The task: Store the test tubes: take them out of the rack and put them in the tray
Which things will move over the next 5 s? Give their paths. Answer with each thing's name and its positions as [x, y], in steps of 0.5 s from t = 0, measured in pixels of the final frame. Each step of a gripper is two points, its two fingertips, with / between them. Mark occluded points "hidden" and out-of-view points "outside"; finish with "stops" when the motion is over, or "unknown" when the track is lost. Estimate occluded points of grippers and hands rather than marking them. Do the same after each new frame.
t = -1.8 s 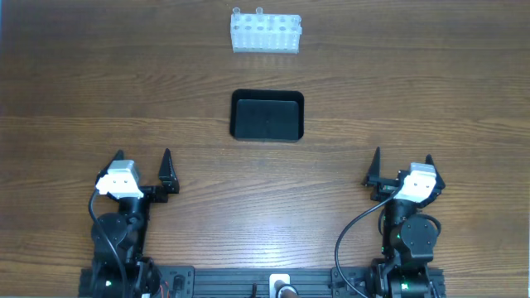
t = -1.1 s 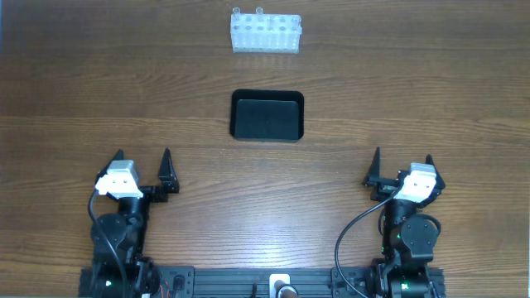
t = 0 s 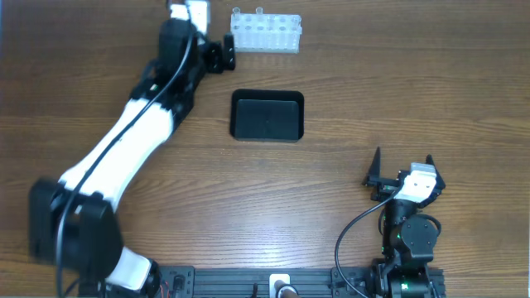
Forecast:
clear test tube 1: [238, 26] hidden hidden hidden hidden hidden hidden hidden [241, 98] [245, 107] [252, 123]
left gripper: [176, 34]/[229, 34] [205, 12]/[249, 9] [211, 12]/[249, 10] [220, 13]/[245, 12] [230, 14]/[240, 14] [233, 15]/[239, 15] [234, 15]/[241, 15] outside [238, 87]/[246, 89] [244, 97]/[251, 100] [253, 113]/[259, 117]

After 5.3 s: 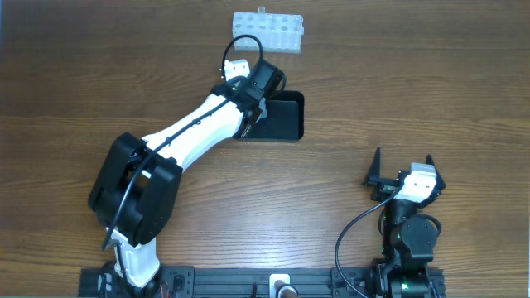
left gripper: [251, 113]/[261, 118] [237, 48]/[263, 54] [234, 17]/[259, 17] [241, 16]/[262, 16] [248, 16]/[265, 16] [252, 16]/[265, 16] [254, 16]/[263, 16] [255, 16]/[262, 16] [255, 13]/[261, 13] [254, 8]/[261, 8] outside

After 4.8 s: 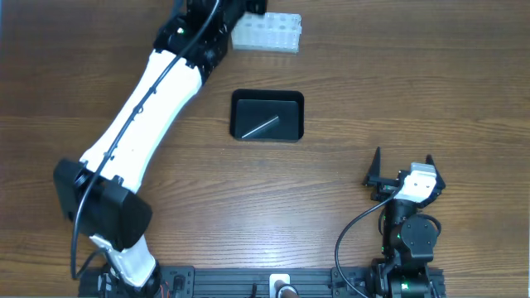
clear test tube 2: hidden [246, 99] [243, 119] stops
left gripper: outside [245, 87]/[252, 89] [242, 107]/[250, 109] [231, 106]/[246, 108] [181, 95]/[215, 95] [132, 84]/[184, 82] [123, 101]/[177, 98] [125, 124]/[175, 122] [127, 148]/[173, 146] [125, 150]/[171, 150] [123, 148]/[170, 149]

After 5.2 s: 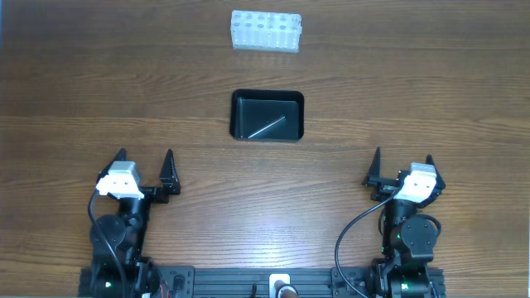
right gripper: [378, 147]/[429, 154] [379, 145]/[431, 153] [344, 113]/[400, 118] [301, 76]/[351, 78] [259, 39]/[303, 38] [256, 30]/[289, 29] [263, 29]/[283, 28] [271, 30]/[277, 30] [271, 30]/[277, 30] [272, 30]/[278, 30] [274, 21]/[281, 21]

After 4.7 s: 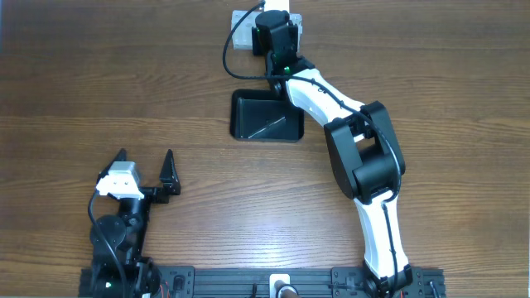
clear test tube 1: [267, 127] [267, 127] [267, 127] [267, 127] [267, 127] [272, 129] [274, 134] stops
clear test tube 3: hidden hidden hidden [260, 95] [251, 111] [251, 118] stops
right gripper: [272, 30]/[279, 30] [276, 15]/[282, 15] [267, 51]/[275, 51] [258, 85]/[265, 85] [248, 100]/[255, 100] [247, 108]/[256, 108] [264, 67]/[286, 67] [282, 24]/[315, 24] [288, 26]/[311, 26] [293, 27]/[308, 27] [297, 28]/[304, 28]

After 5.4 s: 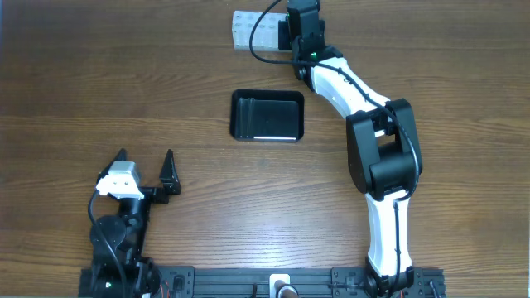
right gripper: [297, 28]/[304, 28] [296, 28]/[303, 28] outside outside [266, 96]/[272, 96] [262, 102]/[268, 102] [262, 104]/[273, 104] [259, 92]/[281, 92] [269, 92]/[305, 91] [303, 116]/[345, 115] [337, 140]/[384, 139]

